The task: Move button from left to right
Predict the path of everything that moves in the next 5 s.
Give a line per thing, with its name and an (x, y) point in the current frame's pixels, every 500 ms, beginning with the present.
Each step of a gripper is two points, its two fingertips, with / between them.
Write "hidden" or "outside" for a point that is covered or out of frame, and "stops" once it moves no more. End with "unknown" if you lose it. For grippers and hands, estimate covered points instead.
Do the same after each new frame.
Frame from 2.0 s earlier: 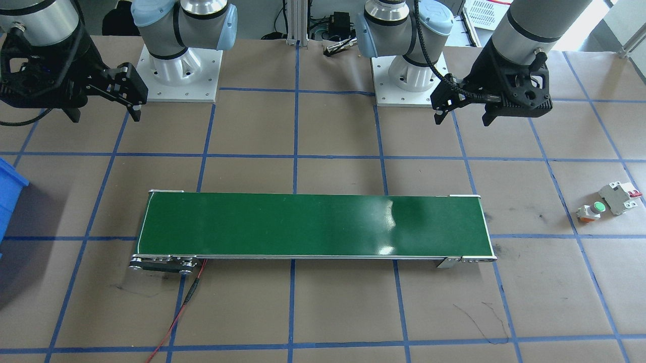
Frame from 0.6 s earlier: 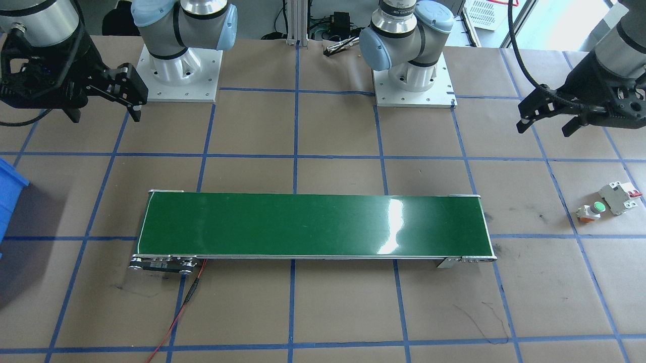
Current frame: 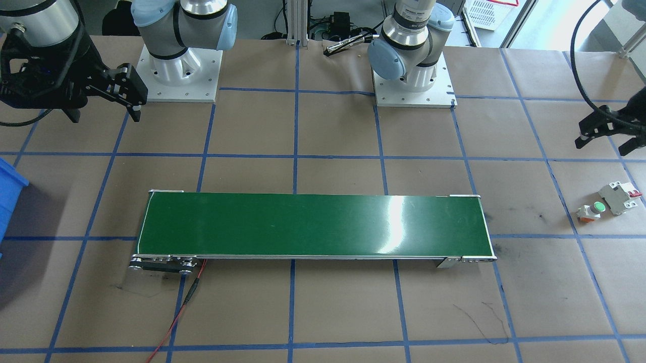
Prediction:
right gripper: (578, 147)/(623, 154) (597, 157)/(636, 164) (611, 164)/(645, 172) (610, 166)/(645, 175) (600, 173)/(637, 182) (595, 181)/(632, 190) (593, 190)/(630, 199) (588, 196)/(624, 205) (580, 199)/(615, 210) (577, 204)/(607, 213) (577, 208)/(599, 213)

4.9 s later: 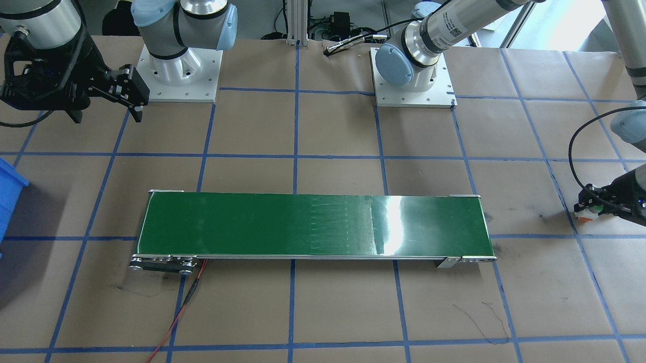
green push button with white and orange base: (591, 212) (587, 201) (583, 190) (538, 203) (508, 212) (491, 217) (474, 222) (456, 222) (434, 222) (410, 221) (387, 221)
left gripper: (138, 121)/(78, 122) (138, 121)/(78, 122) (138, 121)/(78, 122) (138, 121)/(78, 122) (138, 121)/(78, 122) (138, 121)/(78, 122) (138, 121)/(78, 122) (138, 121)/(78, 122) (145, 134)/(87, 135) (157, 155)/(102, 156) (170, 177)/(119, 178)
right gripper: (577, 210)/(600, 215) (574, 198)/(598, 203) (569, 187)/(594, 192) (525, 201)/(550, 204) (496, 210)/(521, 213) (481, 214)/(503, 218) (466, 217)/(487, 222) (447, 205)/(479, 216) (431, 179)/(470, 189) (417, 143)/(460, 147) (405, 111)/(451, 111)

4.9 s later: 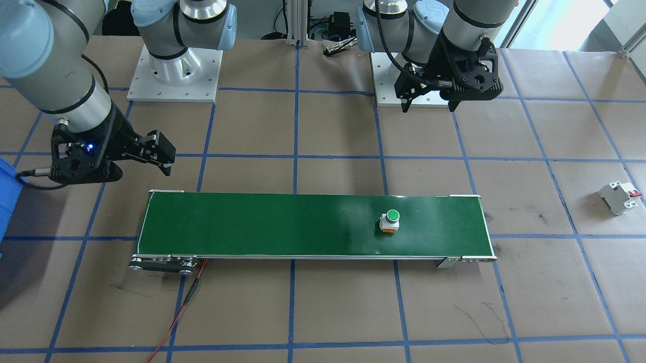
green push button with white and orange base: (390, 221) (369, 221) (349, 221) (325, 221) (297, 221) (270, 221) (244, 221) (218, 220) (193, 220) (138, 230) (58, 229)
left gripper: (167, 174)/(115, 175) (192, 193)/(143, 193) (218, 212)/(171, 211) (237, 221)/(194, 219) (249, 221)/(215, 219) (262, 222)/(235, 220) (253, 222)/(230, 220) (228, 223)/(206, 222) (204, 224)/(182, 223) (150, 235)/(126, 235) (70, 234)/(51, 234)
right gripper: (405, 111)/(451, 111) (404, 112)/(451, 112) (404, 113)/(451, 113) (404, 113)/(452, 112) (406, 112)/(453, 111) (407, 111)/(455, 110) (408, 111)/(455, 110) (408, 111)/(456, 111) (409, 111)/(456, 111) (411, 119)/(458, 118) (415, 124)/(463, 122)

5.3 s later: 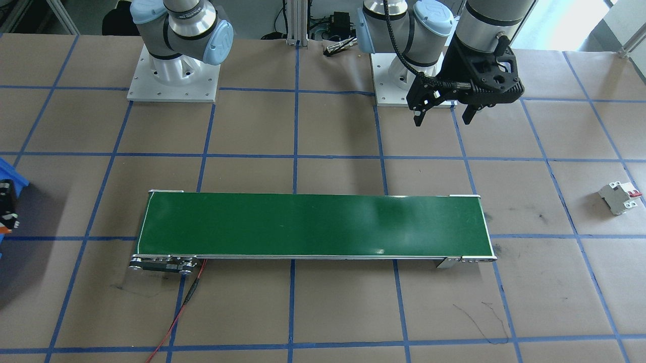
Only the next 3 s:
left gripper: (12, 228)/(0, 228) outside outside outside outside (17, 125)/(5, 126) (132, 105)/(86, 104)
right gripper: (418, 125)/(466, 123) (425, 126)/(474, 123) (432, 127)/(481, 123) stops

